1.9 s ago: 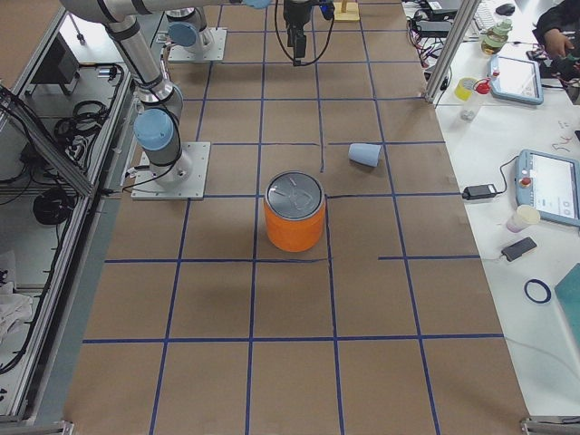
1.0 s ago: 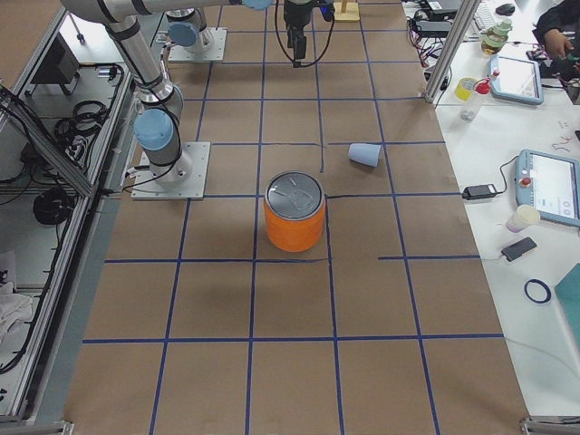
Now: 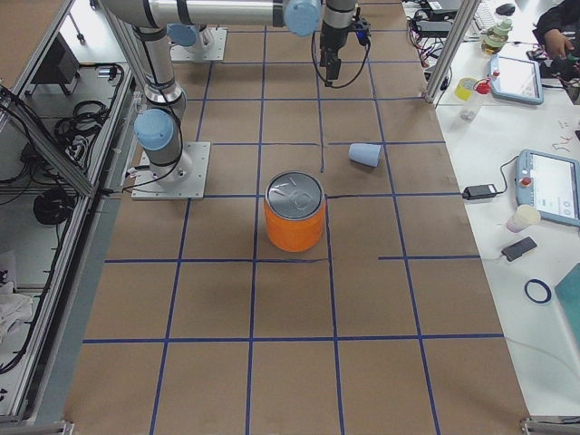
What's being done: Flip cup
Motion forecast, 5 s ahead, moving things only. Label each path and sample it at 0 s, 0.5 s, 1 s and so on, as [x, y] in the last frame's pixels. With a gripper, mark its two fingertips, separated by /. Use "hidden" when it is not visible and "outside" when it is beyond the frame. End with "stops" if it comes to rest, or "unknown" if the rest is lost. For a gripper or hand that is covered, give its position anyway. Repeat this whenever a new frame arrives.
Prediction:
light blue cup: [364, 154] [364, 154] [364, 154] [364, 154] [366, 146] [367, 138] [360, 116] [346, 87] [335, 78] [329, 80] [324, 82]
robot's right gripper: [323, 68]/[328, 86] [357, 102]/[361, 121] [361, 135]/[360, 154] [367, 146]/[364, 163] [371, 146]/[368, 163] [373, 139]/[373, 156] [363, 104]/[372, 119] [339, 79]/[356, 86] [326, 76]/[343, 76] [319, 78]/[336, 75] [314, 82]/[331, 80]

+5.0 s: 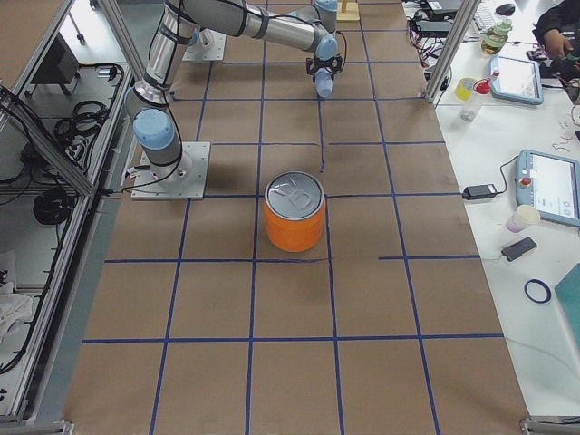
light blue cup: [324, 82] [324, 82] [324, 82] [324, 82] [324, 82] [324, 82] [324, 82] [324, 82] [324, 80] [326, 77] [330, 70]
robot's left gripper: outside outside outside outside outside [329, 26]/[334, 24] [329, 53]/[337, 49] [321, 69]/[330, 66] [323, 75]/[333, 72] [329, 77]/[332, 75] [337, 66]/[338, 65]
robot's right gripper: [314, 82]/[331, 80] [315, 80]/[335, 78] [316, 57]/[338, 54] [311, 46]/[336, 47] [309, 44]/[333, 50] [310, 40]/[329, 51] [306, 36]/[316, 52] stops

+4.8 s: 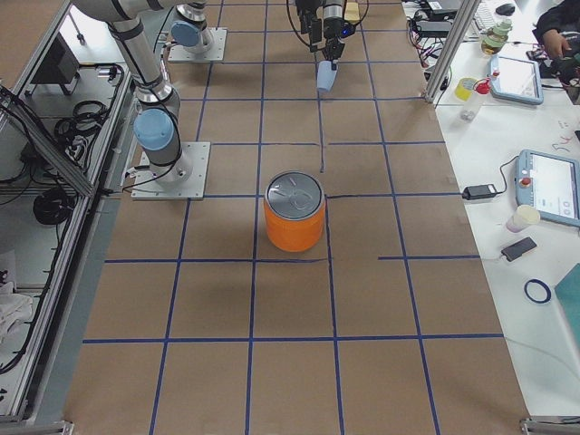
light blue cup: [326, 75] [338, 59] [344, 46] [349, 33] [351, 27] [350, 30] [349, 33] stops
robot's left gripper: [333, 71]/[334, 71] [345, 53]/[347, 52] [347, 32]/[347, 33] [351, 23]/[351, 24] [355, 29]/[355, 30] [354, 34]/[354, 35] [355, 26]/[353, 36] [342, 8]/[341, 19] outside outside outside

